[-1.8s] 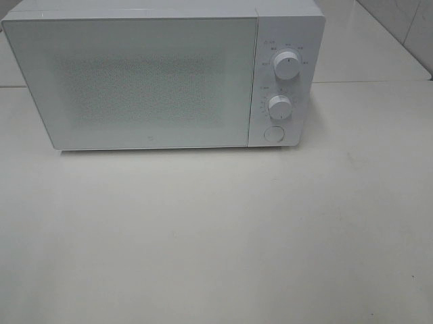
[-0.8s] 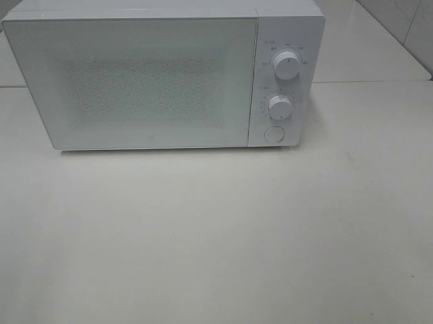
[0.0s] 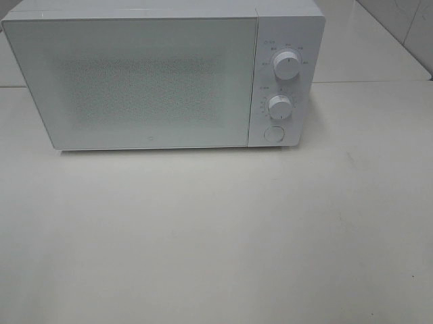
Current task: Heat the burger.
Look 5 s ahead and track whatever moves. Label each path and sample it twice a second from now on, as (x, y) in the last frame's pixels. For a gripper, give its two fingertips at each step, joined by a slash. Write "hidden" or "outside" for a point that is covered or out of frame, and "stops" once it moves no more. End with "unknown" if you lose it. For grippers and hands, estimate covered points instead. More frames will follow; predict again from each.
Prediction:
black robot gripper: outside outside outside (409, 77)/(414, 77) (377, 99)/(382, 99) (349, 114)/(354, 114) (321, 130)/(326, 130) (308, 140)/(312, 141) (317, 143)/(319, 146) (327, 146)/(327, 151) (306, 163)/(306, 167)

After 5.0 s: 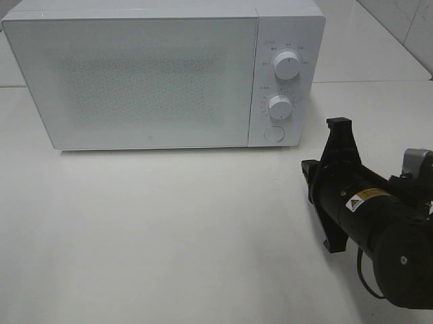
white microwave door: (140, 85) (140, 85) (140, 85) (140, 85) (140, 85) (140, 85) (124, 116) (76, 148) (52, 161) (42, 165) (42, 165)
black robot gripper: (306, 163)/(306, 167) (291, 148)/(291, 153) (279, 137)/(279, 141) (275, 133)/(275, 137) (274, 132)/(274, 136) (272, 130)/(272, 134) (270, 131)/(270, 135) (270, 131)/(270, 135) (274, 138)/(274, 143) (273, 149)/(272, 154) (275, 169)/(274, 173)

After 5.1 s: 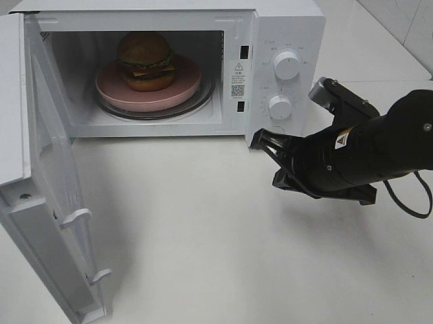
black robot gripper: (277, 175)/(276, 179) (292, 182)/(292, 186) (300, 186)/(301, 192) (295, 150)/(298, 173) (262, 113)/(268, 154) (223, 97)/(230, 144) (194, 94)/(201, 140) (175, 91)/(181, 135) (162, 87)/(168, 129) (155, 89)/(160, 130) (154, 105)/(156, 119)

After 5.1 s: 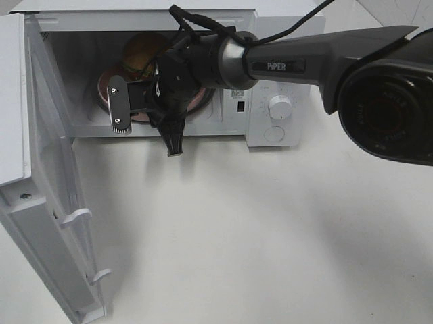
pink plate: (152, 90) (157, 92) (160, 101) (164, 109) (182, 121) (201, 134) (229, 144) (274, 150) (318, 157) (388, 157) (432, 153)
burger: (151, 63) (155, 67) (159, 74) (163, 80) (180, 91) (197, 102) (225, 110) (270, 114) (315, 117) (395, 125) hidden
black robot gripper: (154, 109)/(155, 117) (155, 110)/(157, 118) (163, 119)/(164, 127) (174, 130)/(175, 138) (200, 142)/(202, 151) (227, 155)/(228, 163) (265, 165)/(266, 174) (319, 173)/(321, 182) (374, 181)/(375, 190) (416, 179)/(417, 189) outside

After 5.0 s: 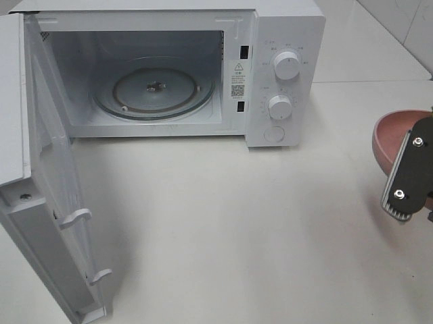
pink plate: (432, 153) (432, 186) hidden (432, 230) (432, 235) stops
black robot gripper: outside (432, 206)/(432, 213) (425, 229)/(419, 236) (417, 239)/(411, 246) (418, 246)/(411, 252) (420, 247)/(408, 259) (426, 225)/(403, 245) (431, 199)/(399, 222) outside outside outside

